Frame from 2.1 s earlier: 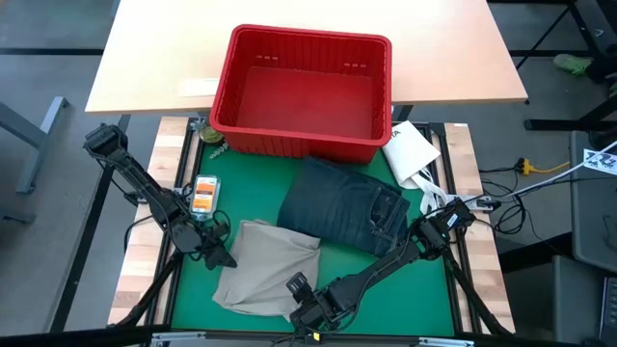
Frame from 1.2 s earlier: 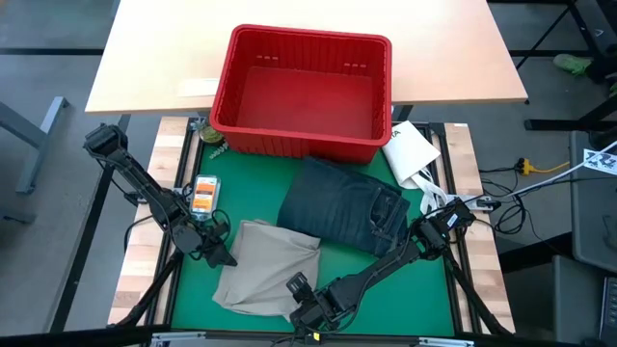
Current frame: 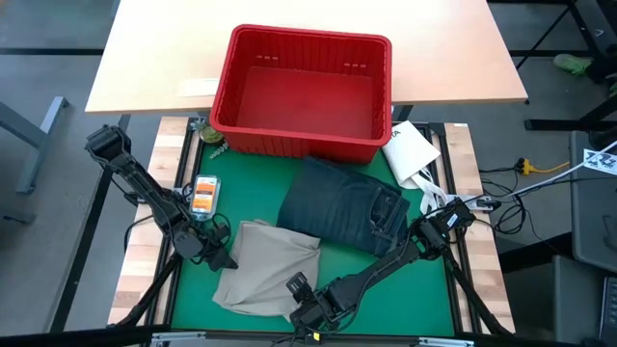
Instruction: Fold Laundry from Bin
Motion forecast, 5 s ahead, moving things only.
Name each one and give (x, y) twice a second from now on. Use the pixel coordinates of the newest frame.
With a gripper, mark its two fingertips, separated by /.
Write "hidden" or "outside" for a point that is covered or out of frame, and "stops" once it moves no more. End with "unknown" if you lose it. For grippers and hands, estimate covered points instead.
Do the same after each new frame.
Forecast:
left gripper: (238, 266)/(236, 269) (242, 260)/(240, 263) (240, 259)/(238, 261) (238, 256)/(236, 259) (233, 265)/(231, 268) (228, 270)/(226, 273) (223, 274)/(220, 278) (219, 276)/(217, 280) (219, 276)/(217, 279) (220, 276)/(218, 279) (227, 266)/(224, 269)
right gripper: (292, 313)/(294, 310) (292, 313)/(294, 310) (292, 313)/(294, 310) (290, 312)/(292, 310) (290, 313)/(292, 310) (294, 312)/(296, 308) (302, 302)/(304, 296) (302, 299)/(303, 290) (300, 293)/(300, 283) (298, 283)/(298, 272) (299, 280)/(299, 269)

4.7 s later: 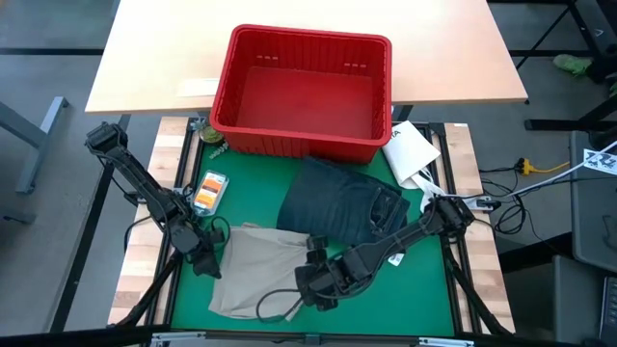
left gripper: (221, 276)/(218, 279) (230, 261)/(228, 264) (232, 257)/(231, 260) (234, 256)/(232, 259) (235, 254)/(233, 258) (236, 254)/(234, 258) (236, 254)/(234, 258) (236, 255)/(234, 259) (236, 255)/(234, 259) (237, 258)/(235, 262) (237, 261)/(235, 264)
right gripper: (297, 280)/(297, 269) (300, 280)/(300, 270) (316, 279)/(316, 269) (334, 278)/(335, 267) (353, 277)/(355, 265) (337, 279)/(339, 267) (321, 281)/(324, 269) (312, 282)/(315, 271) (303, 283)/(306, 273) (298, 282)/(301, 274) (294, 281)/(297, 275)

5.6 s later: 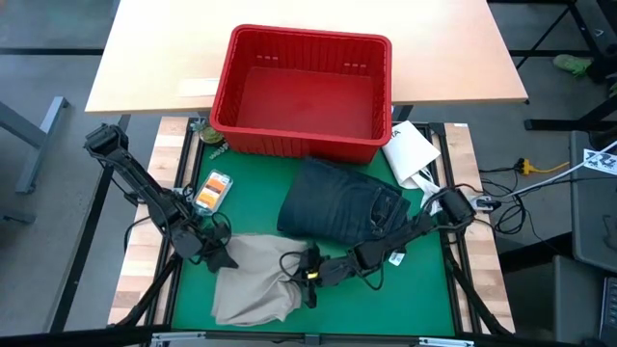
folded beige shirt: (259, 278) (275, 257) (291, 236) (315, 224) (329, 214) (335, 205) (334, 203) (334, 205) (335, 207) (336, 209) (337, 213)
left gripper: (238, 265)/(236, 268) (254, 243)/(252, 246) (270, 220)/(268, 223) (300, 210)/(298, 214) (316, 199)/(314, 203) (319, 187)/(317, 190) (317, 183)/(315, 186) (313, 181)/(311, 183) (309, 178)/(307, 181) (308, 185)/(306, 191) (308, 208)/(308, 221)
right gripper: (290, 280)/(291, 276) (305, 265)/(306, 261) (319, 250)/(320, 246) (341, 236)/(342, 233) (356, 226)/(357, 222) (364, 217)/(365, 213) (366, 217)/(367, 213) (371, 218)/(372, 214) (378, 219)/(380, 214) (379, 220)/(382, 211) (366, 219)/(371, 205)

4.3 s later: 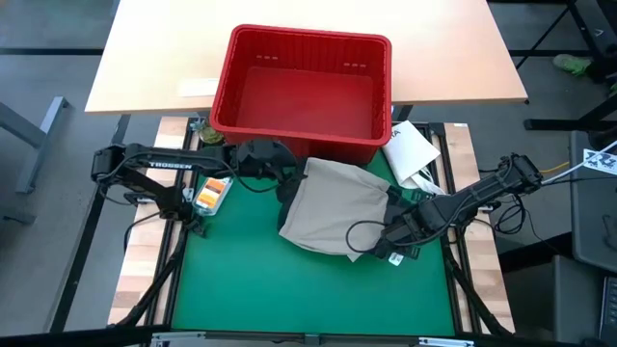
left gripper: (308, 175)/(306, 178) (308, 199)/(307, 209) (312, 203)/(312, 217) (316, 180)/(319, 193) (316, 168)/(320, 178) (316, 165)/(319, 171) (316, 166)/(318, 172) (315, 164)/(318, 171) (318, 165)/(323, 177) (320, 175)/(323, 183) (320, 169)/(324, 179)
right gripper: (384, 220)/(386, 213) (371, 219)/(375, 208) (366, 220)/(372, 207) (373, 219)/(377, 207) (374, 209)/(378, 197) (368, 198)/(374, 184) (371, 195)/(377, 182) (371, 191)/(376, 179) (354, 189)/(361, 176) (350, 195)/(357, 183) (349, 193)/(356, 180)

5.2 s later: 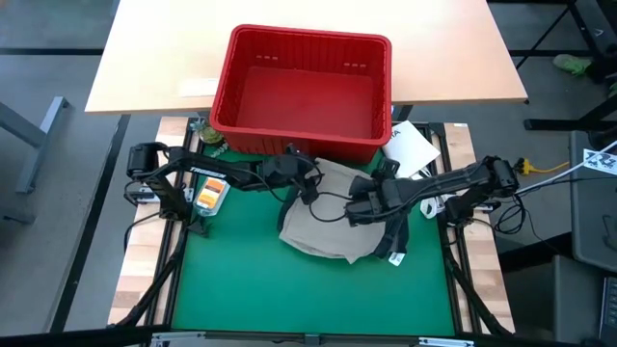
left gripper: (319, 163)/(324, 175) (320, 172)/(324, 185) (321, 182)/(324, 195) (322, 191)/(324, 205) (313, 227)/(311, 241) (311, 235)/(308, 249) (314, 236)/(311, 249) (309, 224)/(306, 238) (285, 195)/(284, 211) (264, 188)/(265, 201) (262, 192)/(263, 204)
right gripper: (349, 191)/(356, 177) (348, 200)/(355, 187) (348, 209)/(354, 196) (347, 218)/(353, 205) (340, 253)/(347, 240) (338, 260)/(347, 247) (339, 258)/(348, 244) (347, 249)/(353, 235) (368, 227)/(373, 213) (395, 221)/(401, 209) (398, 235)/(404, 223)

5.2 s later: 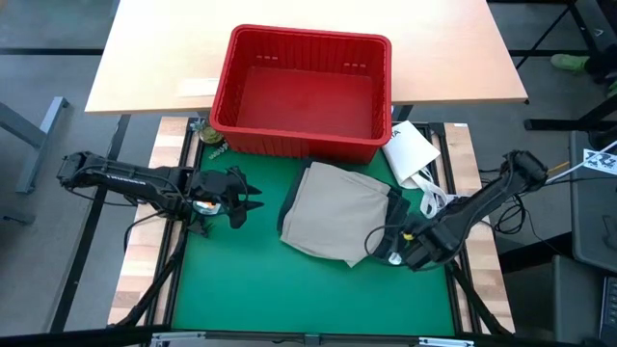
folded beige shirt: (336, 212) (336, 212) (329, 208) (324, 207) (323, 208) (321, 209) (320, 208) (320, 209) (321, 216) (322, 232) (320, 249)
folded dark blue jeans: (344, 206) (344, 206) (337, 204) (333, 204) (333, 205) (331, 206) (330, 206) (330, 206) (330, 212) (329, 227) (326, 240)
left gripper: (262, 192)/(264, 204) (262, 192)/(264, 204) (262, 192)/(264, 204) (262, 192)/(264, 204) (262, 192)/(264, 204) (262, 190)/(264, 202) (259, 182)/(263, 193) (269, 189)/(270, 199) (277, 200)/(275, 208) (277, 219)/(275, 224) (271, 238)/(270, 243)
right gripper: (393, 241)/(400, 228) (381, 242)/(389, 230) (375, 237)/(383, 227) (370, 236)/(377, 227) (370, 235)/(373, 231) (366, 239)/(369, 235) (365, 239)/(368, 235) (365, 239)/(368, 236) (366, 243)/(368, 239) (369, 248)/(370, 244) (369, 250)/(371, 246)

